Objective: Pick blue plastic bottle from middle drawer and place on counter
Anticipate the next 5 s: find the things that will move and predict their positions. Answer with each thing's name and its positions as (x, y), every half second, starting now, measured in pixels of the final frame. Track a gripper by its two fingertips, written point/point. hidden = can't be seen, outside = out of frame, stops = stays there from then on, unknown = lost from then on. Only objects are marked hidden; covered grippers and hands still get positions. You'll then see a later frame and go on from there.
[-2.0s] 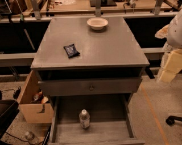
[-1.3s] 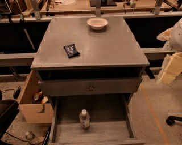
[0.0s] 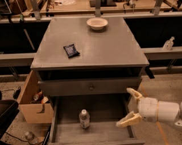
clear plastic bottle with blue label: (84, 119) (84, 119) (84, 119) (84, 119) (84, 119) (84, 119) (84, 119) (84, 118) (84, 118) (84, 116) (89, 106)
robot gripper with yellow fingers: (117, 125)/(127, 89) (113, 126)/(124, 91) (110, 127)/(121, 93) (101, 128)/(111, 98) (91, 130)/(102, 103) (85, 129)/(94, 104) (80, 126)/(88, 105) (79, 121)/(84, 109) (79, 120)/(83, 110) (78, 119)/(83, 108) (83, 108)/(89, 98)

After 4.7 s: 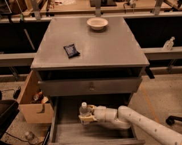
clear plastic bottle with blue label: (85, 114) (92, 103) (101, 88) (109, 73) (115, 60) (114, 49) (112, 42) (111, 41) stops
robot gripper with yellow fingers: (79, 117)/(84, 106) (85, 104)/(91, 94) (93, 88)/(101, 79) (101, 73)/(111, 65) (106, 59)/(117, 52) (104, 49)/(116, 41) (102, 42)/(113, 34) (101, 40)/(112, 33) stops

